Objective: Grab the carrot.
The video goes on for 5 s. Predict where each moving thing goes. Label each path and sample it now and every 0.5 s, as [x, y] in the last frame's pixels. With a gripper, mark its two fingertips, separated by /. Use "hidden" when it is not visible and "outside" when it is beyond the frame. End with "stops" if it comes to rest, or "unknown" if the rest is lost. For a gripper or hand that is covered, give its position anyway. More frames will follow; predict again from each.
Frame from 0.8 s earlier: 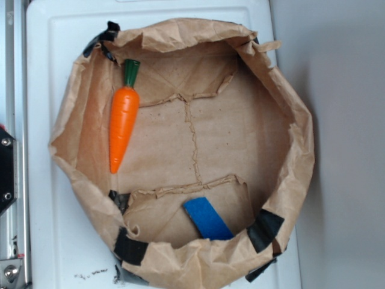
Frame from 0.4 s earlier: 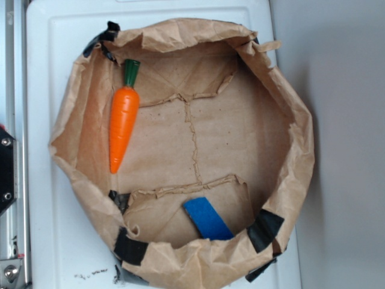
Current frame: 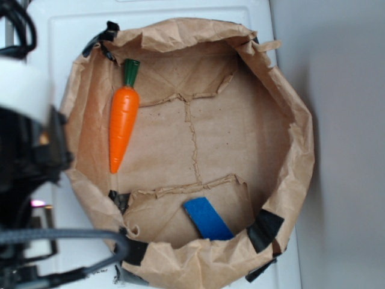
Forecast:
black robot gripper: [30, 220]/[3, 163] [84, 205]/[53, 146] [138, 190]/[103, 130] [166, 176]/[130, 115] [199, 141]/[162, 81] [206, 123]/[172, 68] [210, 135]/[176, 81] [211, 143]/[177, 89] [179, 148]/[145, 95] [159, 154]/[125, 102] [153, 158]/[120, 107]

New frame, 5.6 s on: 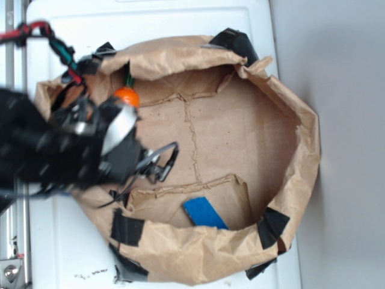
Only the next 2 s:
orange toy carrot: [123, 117] [128, 118] stops
black robot gripper: [146, 163]/[113, 113] [150, 151]/[116, 102] [150, 148]/[117, 99] [143, 139]/[117, 108] [135, 131]/[114, 116]

